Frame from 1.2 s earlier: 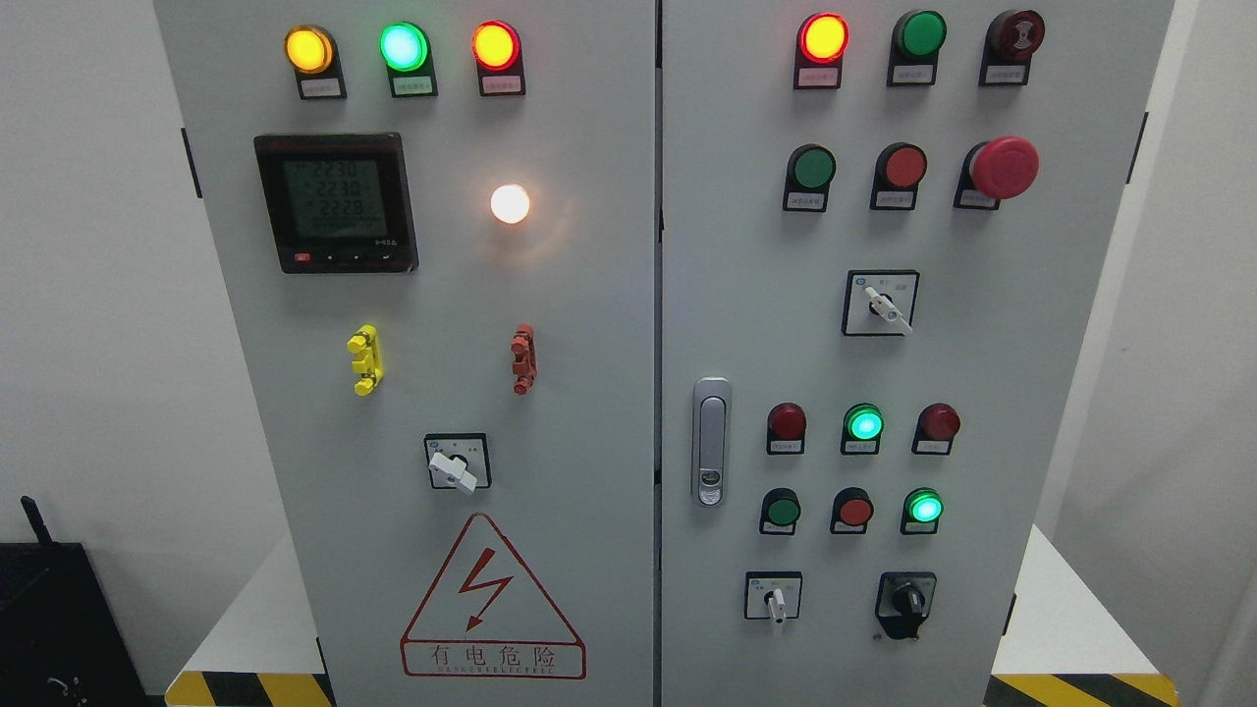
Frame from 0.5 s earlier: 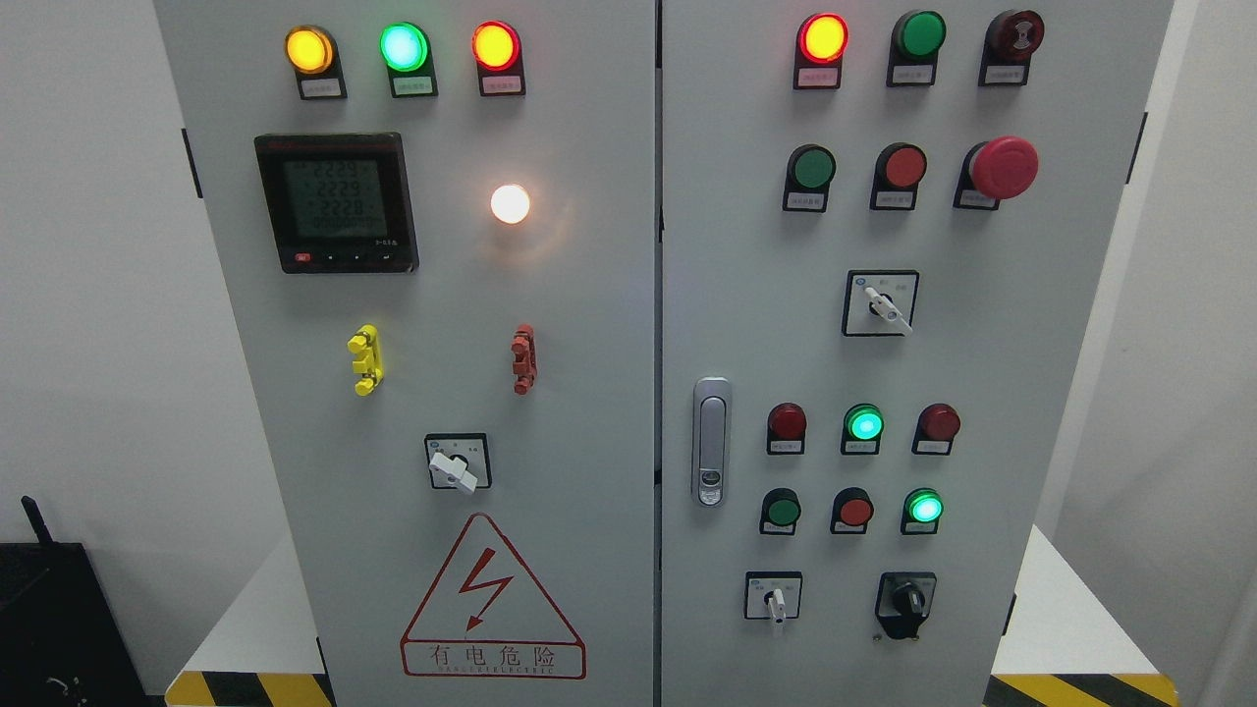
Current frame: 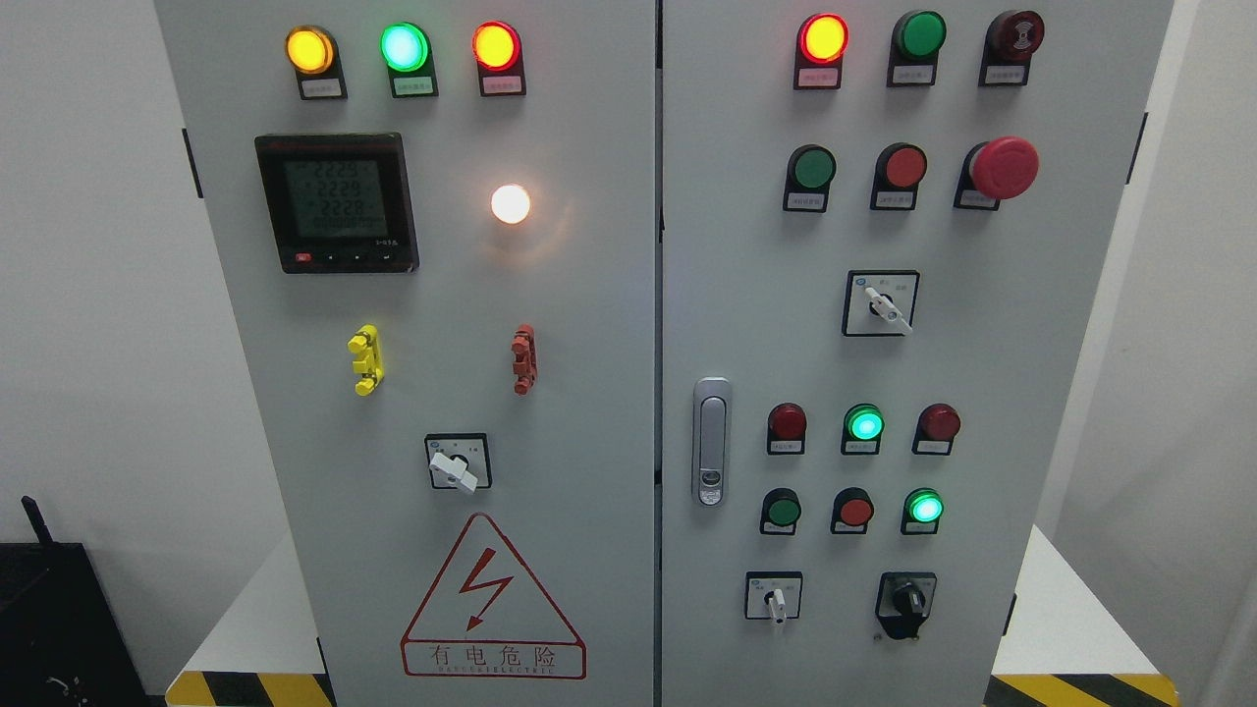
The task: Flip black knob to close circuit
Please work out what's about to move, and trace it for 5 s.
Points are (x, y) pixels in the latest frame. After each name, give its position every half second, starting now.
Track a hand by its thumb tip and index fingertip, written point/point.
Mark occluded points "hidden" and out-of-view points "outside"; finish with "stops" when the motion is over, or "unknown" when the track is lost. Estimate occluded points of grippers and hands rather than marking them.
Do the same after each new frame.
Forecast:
right robot hand: outside outside outside (890, 705)/(966, 687) (869, 677)/(951, 650) (872, 650)/(952, 626) (891, 638)/(969, 620) (903, 636)/(979, 622) (902, 634)/(979, 620) (897, 630)/(975, 613) (894, 624)/(973, 604)

